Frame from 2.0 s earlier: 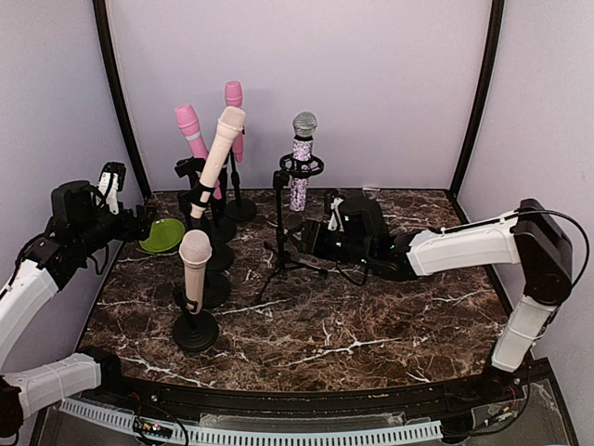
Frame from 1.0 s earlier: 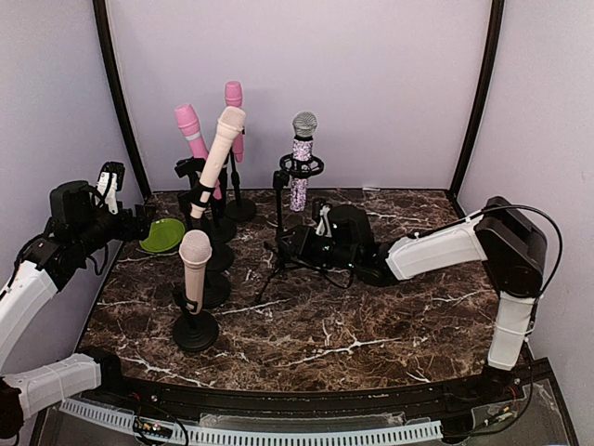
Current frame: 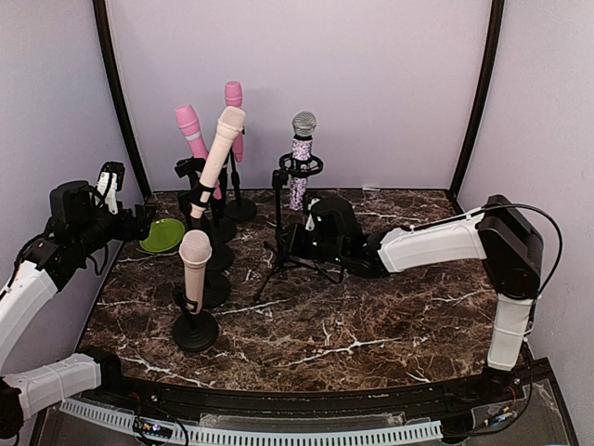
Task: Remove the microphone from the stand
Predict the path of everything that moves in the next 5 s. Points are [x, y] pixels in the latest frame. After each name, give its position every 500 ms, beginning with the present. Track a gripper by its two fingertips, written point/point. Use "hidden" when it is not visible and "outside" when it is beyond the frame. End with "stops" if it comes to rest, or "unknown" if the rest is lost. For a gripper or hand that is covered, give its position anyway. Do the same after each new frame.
glittery purple microphone: [302, 161] [302, 161] [303, 162] [303, 162] [303, 163] [302, 208] [301, 208] [301, 208] [301, 209] [317, 214] [322, 217]
black tripod stand with ring mount: [287, 229] [287, 229] [288, 229] [288, 229] [288, 229] [290, 245] [289, 247] [289, 247] [289, 247] [302, 252] [305, 254]
robot's left gripper: [122, 204]/[154, 209] [122, 204]/[154, 209] [122, 204]/[154, 209] [122, 204]/[154, 209] [122, 204]/[154, 209] [122, 204]/[154, 209] [121, 204]/[154, 209] [137, 195]/[162, 205] [177, 148]/[193, 165] [268, 170]/[288, 191] [283, 193]/[301, 212]
robot's right gripper: [278, 236]/[285, 238] [277, 238]/[285, 237] [272, 243]/[294, 236] [293, 216]/[328, 210] [291, 144]/[332, 148] [288, 177]/[328, 175] [296, 176]/[334, 174] [285, 171]/[315, 166] [291, 182]/[308, 178] [314, 185]/[332, 183] [316, 180]/[334, 178]

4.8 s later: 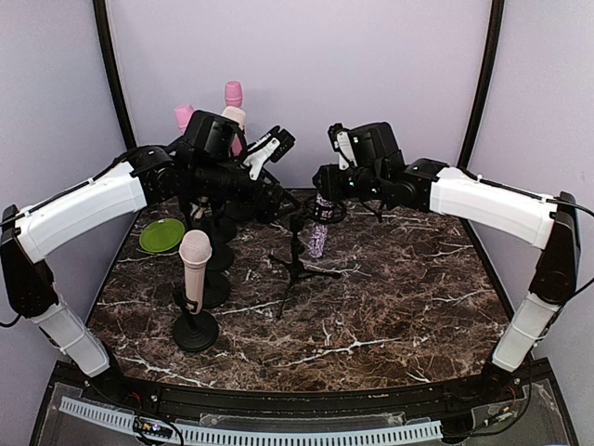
black tripod stand with ring mount: [305, 253] [305, 256] [304, 257] [305, 258] [308, 257] [311, 256] [314, 253] [318, 251] [317, 249] [318, 246] [314, 244]
robot's left gripper: [279, 186]/[299, 207] [292, 212]/[308, 230] [293, 223]/[304, 236] [295, 227]/[303, 237] [296, 226]/[304, 236] [297, 226]/[305, 236] [297, 226]/[305, 236] [299, 222]/[307, 232] [297, 223]/[305, 233] [299, 218]/[306, 228] [294, 218]/[301, 228]

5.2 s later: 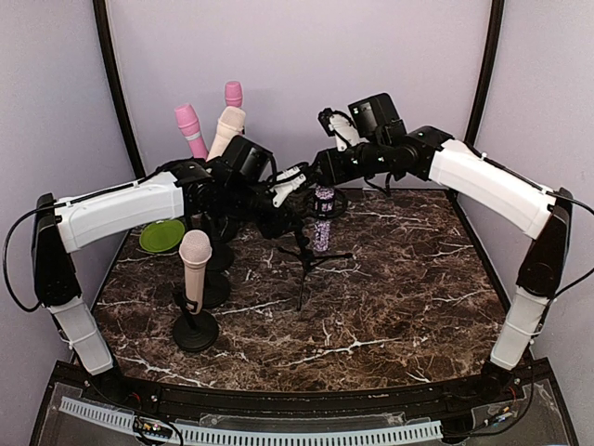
glittery purple microphone: [324, 203] [315, 204] [320, 207] [316, 221] [310, 227] [307, 229] [307, 229] [307, 229] [314, 220] stops
black tripod stand with ring mount: [313, 243] [302, 248] [303, 250] [292, 263] [288, 267] [286, 268] [286, 268] [286, 268] [295, 263] stops
robot's left gripper: [293, 215]/[300, 226] [284, 218]/[291, 229] [290, 218]/[297, 229] [288, 224]/[301, 243] [286, 234]/[302, 256] [282, 234]/[299, 256] [283, 241]/[290, 251] [283, 243]/[289, 253] [286, 239]/[292, 249] stops
robot's right gripper: [310, 171]/[326, 167] [297, 176]/[310, 168] [305, 174]/[320, 170] [304, 189]/[320, 186] [298, 197]/[314, 193] [295, 198]/[310, 194] [294, 199]/[310, 195] [293, 200]/[308, 195] [298, 188]/[313, 182] [293, 189]/[307, 182] [293, 187]/[309, 182]

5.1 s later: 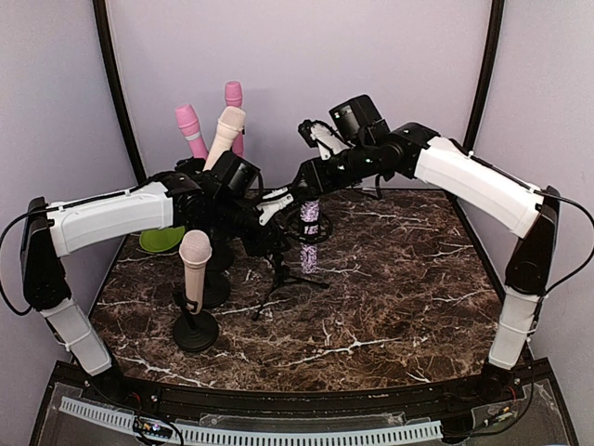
glittery purple microphone: [309, 218] [317, 211] [322, 204] [326, 200] [324, 198] [312, 201] [322, 199] [324, 192] [321, 188] [324, 190] [317, 187]
black tripod stand with ring mount: [291, 262] [300, 256] [307, 251] [310, 246] [308, 245] [297, 249] [304, 247] [307, 242] [304, 238] [305, 242] [292, 248]
robot's left gripper: [284, 238]/[290, 249] [290, 236]/[295, 248] [293, 232]/[298, 244] [295, 228]/[300, 240] [294, 222]/[299, 234] [284, 227]/[288, 239] [289, 225]/[293, 238] [297, 216]/[301, 229] [292, 219]/[297, 232] [298, 219]/[303, 232] [293, 214]/[304, 244]
robot's right gripper: [293, 187]/[309, 182] [302, 182]/[316, 174] [304, 176]/[319, 169] [308, 171]/[324, 164] [308, 166]/[324, 160] [291, 173]/[307, 164] [304, 165]/[320, 159] [313, 155]/[328, 147] [299, 159]/[315, 152] [309, 159]/[326, 151] [302, 154]/[320, 148]

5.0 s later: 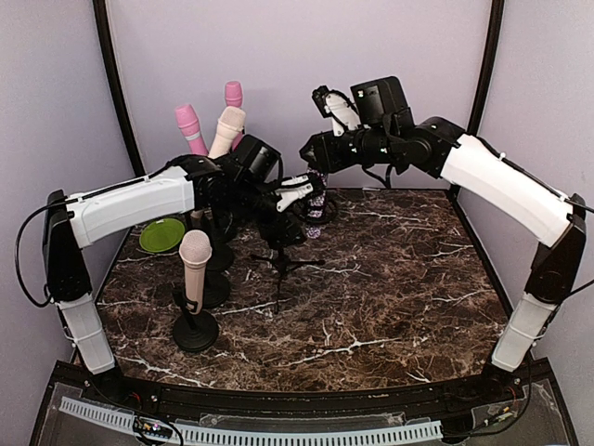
glittery purple microphone: [316, 187] [311, 182] [301, 199] [296, 212] [295, 211] [298, 203] [299, 200] [301, 195] [312, 176] [348, 151] [386, 194]
black tripod stand with ring mount: [291, 249] [280, 246] [274, 255] [272, 262] [270, 264] [271, 261] stops
robot's left gripper: [292, 210]/[305, 241] [285, 196]/[302, 225] [281, 185]/[299, 212] [278, 196]/[296, 220] [283, 196]/[301, 216] [274, 194]/[294, 216] [285, 203]/[303, 226] [282, 206]/[298, 231] [277, 212]/[292, 237] [279, 202]/[296, 228] [238, 142]/[257, 162]
robot's right gripper: [301, 154]/[319, 148] [298, 148]/[316, 144] [285, 170]/[302, 164] [281, 181]/[297, 174] [281, 181]/[298, 176] [290, 165]/[307, 162] [288, 165]/[305, 163] [292, 152]/[310, 150] [300, 142]/[318, 141] [359, 106]/[379, 108] [411, 190]/[430, 189]

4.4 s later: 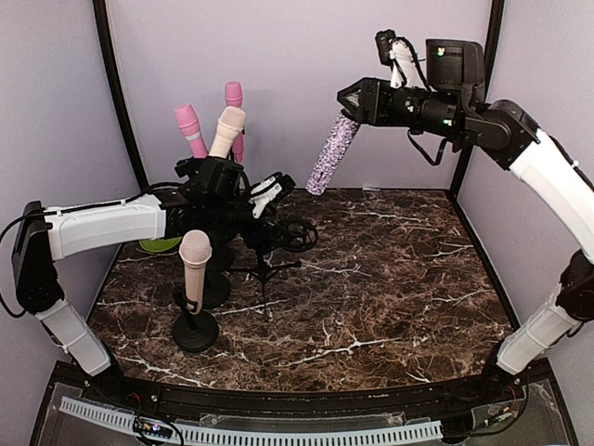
glittery purple microphone: [338, 139] [376, 183] [414, 226] [425, 249] [417, 257] [415, 257] [415, 257] [415, 257] [415, 257] hidden hidden
robot's left gripper: [276, 213]/[293, 238] [264, 151]/[283, 175] [169, 150]/[191, 161] [132, 202]/[161, 209] [126, 212]/[157, 220] stops
robot's right gripper: [340, 96]/[359, 98] [401, 173]/[420, 172] [425, 209]/[442, 209] [411, 216]/[426, 217] [402, 233]/[417, 235] [395, 229]/[418, 233] [393, 221]/[422, 226] [392, 157]/[421, 166] [345, 143]/[368, 140] [223, 246]/[253, 213] [173, 263]/[209, 231]

